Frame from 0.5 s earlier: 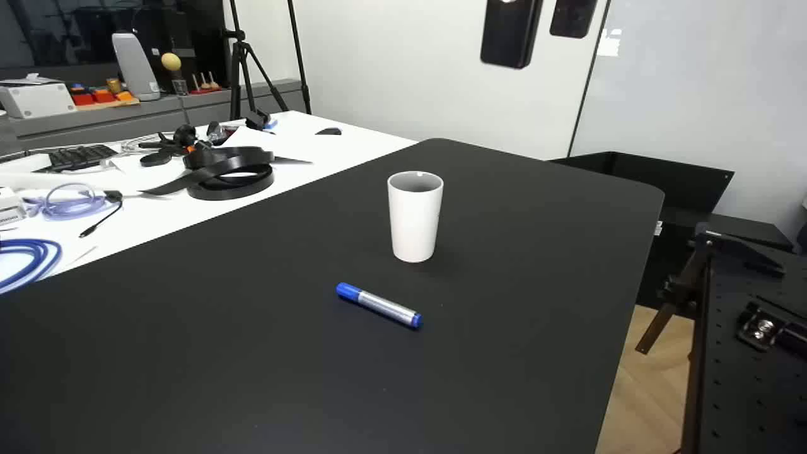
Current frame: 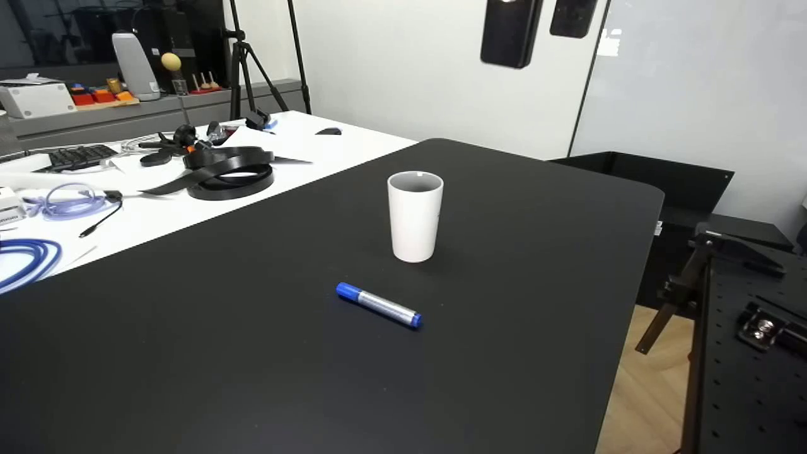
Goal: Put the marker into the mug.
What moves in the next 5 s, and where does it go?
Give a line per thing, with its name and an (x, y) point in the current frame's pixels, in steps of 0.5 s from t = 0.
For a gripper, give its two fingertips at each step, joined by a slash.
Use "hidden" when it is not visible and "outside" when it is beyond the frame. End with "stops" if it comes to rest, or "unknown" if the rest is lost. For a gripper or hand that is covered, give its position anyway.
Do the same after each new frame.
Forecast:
gripper: (562, 30)/(503, 54) (542, 35)/(483, 60) (427, 94)/(370, 118) (437, 101)/(384, 131) (425, 163)/(379, 209) (390, 245)/(341, 289) (398, 258)/(352, 299) (399, 263)/(358, 303) (400, 269)/(362, 309) (384, 291)/(359, 318) (370, 300)/(361, 309)

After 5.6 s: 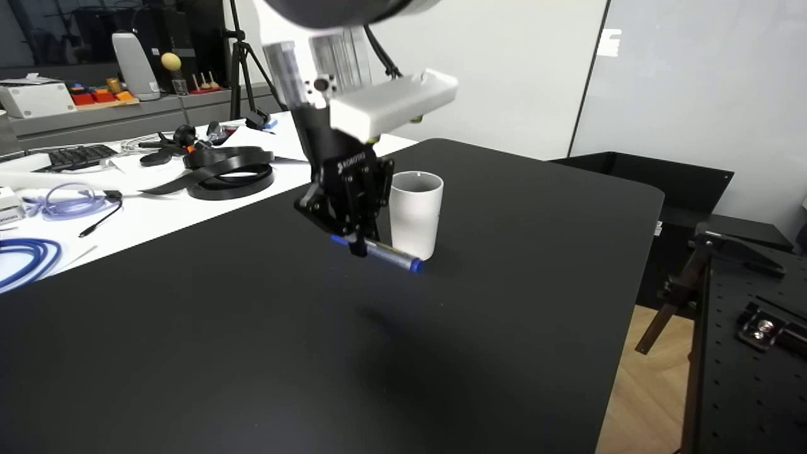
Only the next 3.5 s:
blue and silver marker: (377, 252) (458, 135) (468, 132) (491, 115) (499, 106) (473, 126) (459, 141) (448, 153)
gripper: (371, 243)/(360, 251) (448, 136)/(440, 144) (449, 141)/(442, 149) (485, 120)/(479, 126) (490, 118)/(485, 123) (465, 139)/(460, 144) (454, 154)/(449, 160) (443, 164)/(437, 171)

